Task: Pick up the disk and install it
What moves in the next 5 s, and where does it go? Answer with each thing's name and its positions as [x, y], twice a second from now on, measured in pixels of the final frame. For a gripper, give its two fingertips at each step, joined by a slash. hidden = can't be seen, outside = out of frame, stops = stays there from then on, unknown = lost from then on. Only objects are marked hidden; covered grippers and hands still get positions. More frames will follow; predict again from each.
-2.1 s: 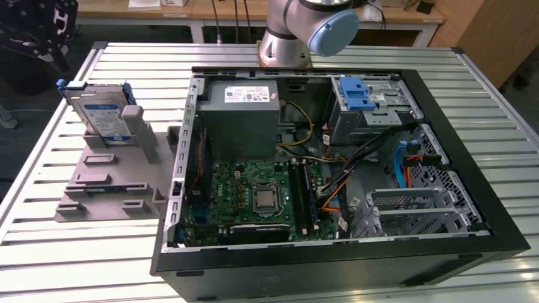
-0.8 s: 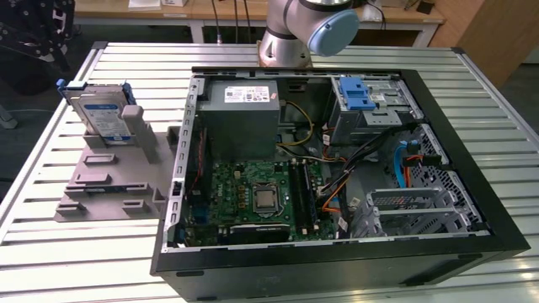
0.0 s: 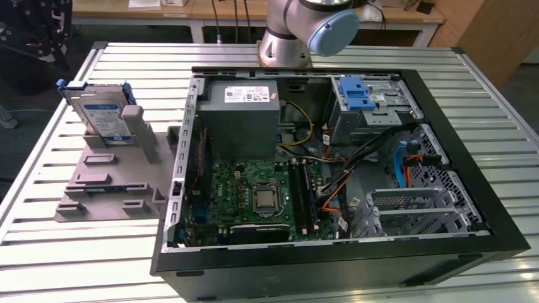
gripper: [65, 70]/[65, 70] [66, 71]/[65, 71] [66, 71]/[65, 71] [66, 71]/[66, 71] [66, 72]/[66, 73] [70, 71]/[65, 76] [75, 70]/[64, 82] [78, 68]/[62, 86] [80, 68]/[62, 88] [81, 71]/[63, 91] [83, 73]/[66, 93]

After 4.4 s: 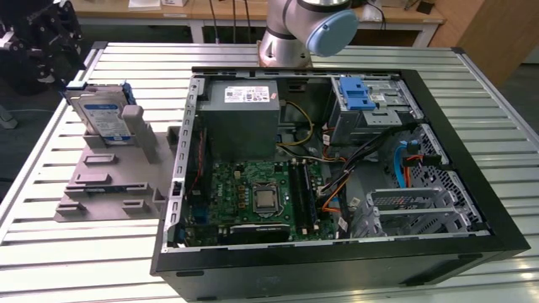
gripper: [81, 70]/[63, 90] [83, 73]/[66, 93] [84, 74]/[67, 94] [86, 74]/[69, 94] [87, 77]/[70, 97] [87, 83]/[74, 100] [87, 83]/[74, 100] [88, 84]/[75, 101] [89, 86]/[76, 103] [90, 89]/[78, 106] [91, 90]/[79, 107]

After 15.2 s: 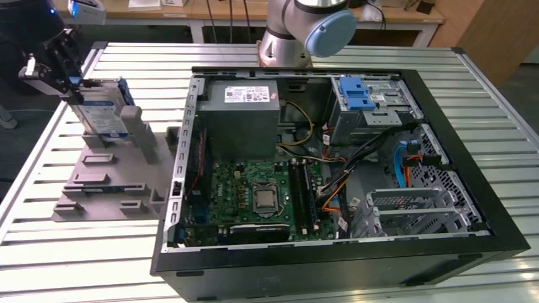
hard disk in blue caddy: [99, 111] [98, 110] [98, 110] [97, 109] [96, 107] [95, 105] [95, 104] [94, 102] [93, 100] stops
gripper: [84, 93]/[78, 103] [84, 93]/[78, 103] [84, 93]/[78, 103] [83, 92]/[77, 102] [82, 89]/[76, 99] [80, 87]/[74, 97] [79, 85]/[73, 95] [78, 84]/[72, 93] [77, 82]/[70, 92] [75, 80]/[69, 90] [74, 78]/[68, 88]

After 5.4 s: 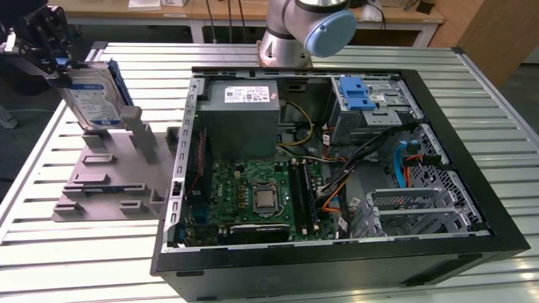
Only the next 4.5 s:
hard disk in blue caddy: [91, 96] [90, 94] [89, 92] [88, 90] [88, 88] [87, 87] [86, 85] [85, 83] stops
gripper: [73, 76]/[66, 86] [71, 74]/[64, 84] [70, 72]/[63, 82] [69, 71]/[62, 81] [68, 69]/[61, 79] [66, 67]/[59, 77] [65, 65]/[58, 75] [63, 63]/[56, 73] [62, 61]/[55, 71] [61, 59]/[53, 69]

